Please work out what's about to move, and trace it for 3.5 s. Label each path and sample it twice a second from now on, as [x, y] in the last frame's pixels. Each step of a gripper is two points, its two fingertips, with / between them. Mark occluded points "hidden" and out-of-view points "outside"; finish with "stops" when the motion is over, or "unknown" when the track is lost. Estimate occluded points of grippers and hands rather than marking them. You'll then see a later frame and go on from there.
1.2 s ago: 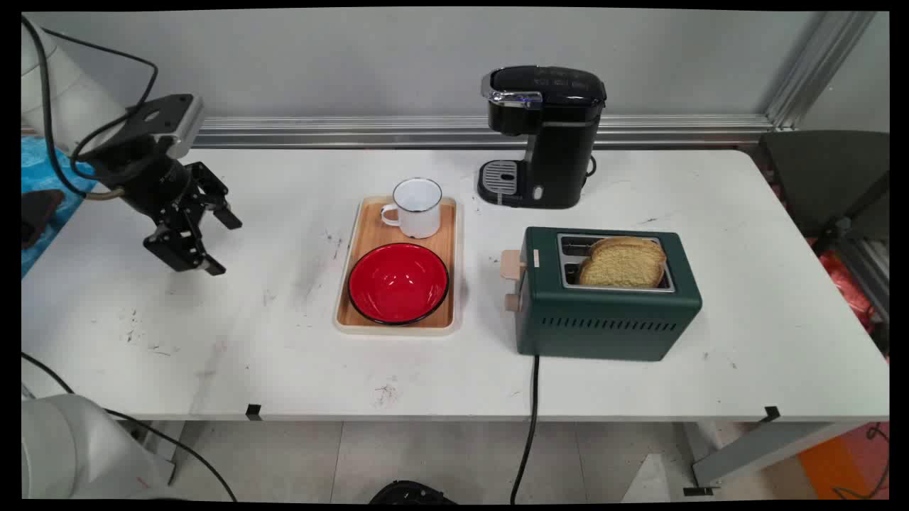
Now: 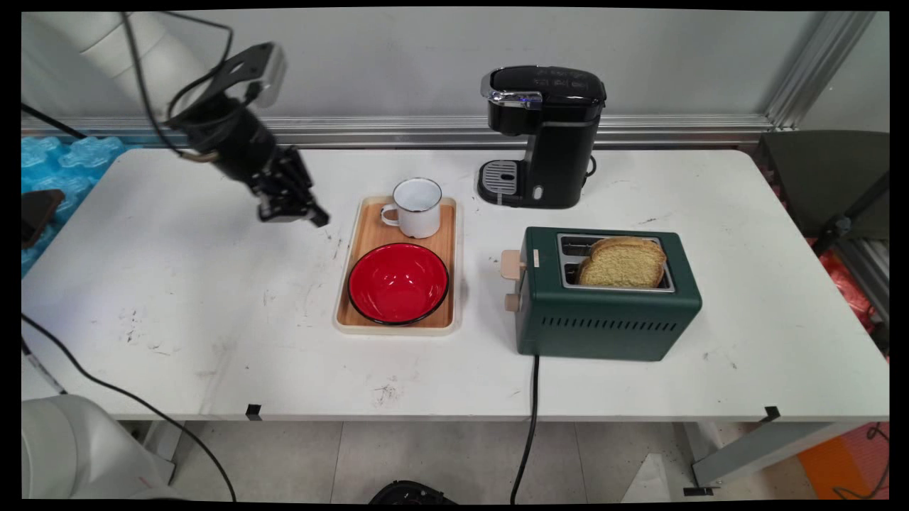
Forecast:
black robot gripper: [318, 224]/[325, 217] [377, 217]/[383, 210] [435, 209]/[441, 203] [483, 210]/[489, 205] [507, 229]/[514, 223] [511, 248]/[518, 242] [512, 265]/[519, 259] [511, 274]/[518, 268]

